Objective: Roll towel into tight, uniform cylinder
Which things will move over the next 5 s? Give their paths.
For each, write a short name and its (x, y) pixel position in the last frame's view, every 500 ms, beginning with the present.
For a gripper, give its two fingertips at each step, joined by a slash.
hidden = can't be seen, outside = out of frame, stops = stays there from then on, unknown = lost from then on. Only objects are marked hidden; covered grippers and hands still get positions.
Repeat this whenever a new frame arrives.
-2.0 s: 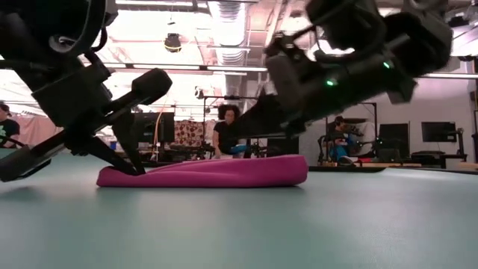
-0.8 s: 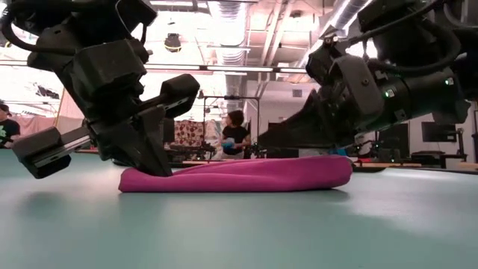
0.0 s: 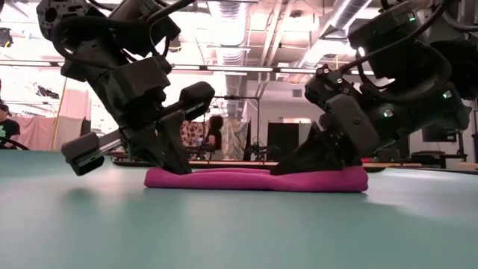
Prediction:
left black gripper: (184, 175)/(192, 173) (196, 136)/(202, 134) (199, 113)/(200, 111) (215, 165)/(217, 163) (214, 173)/(216, 170) (211, 170)/(214, 168) (201, 158)/(203, 156) (190, 146)/(192, 143) outside outside outside
right black gripper: (270, 173)/(272, 170) (271, 173)/(273, 170) (271, 173)/(273, 170) (271, 170)/(272, 167) (273, 154)/(274, 150) (284, 146)/(285, 141) (283, 160)/(283, 156) (282, 175)/(282, 171) outside outside outside

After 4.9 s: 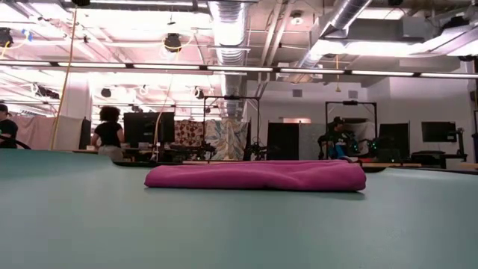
left black gripper: outside (19, 11)/(49, 7) (26, 51)/(49, 54) (9, 43)/(34, 48) (3, 38)/(21, 44) (0, 37)/(12, 43) (1, 41)/(19, 47) (1, 45)/(24, 50) stops
right black gripper: outside (400, 2)/(402, 0) (388, 49)/(389, 46) (398, 49)/(399, 46) stops

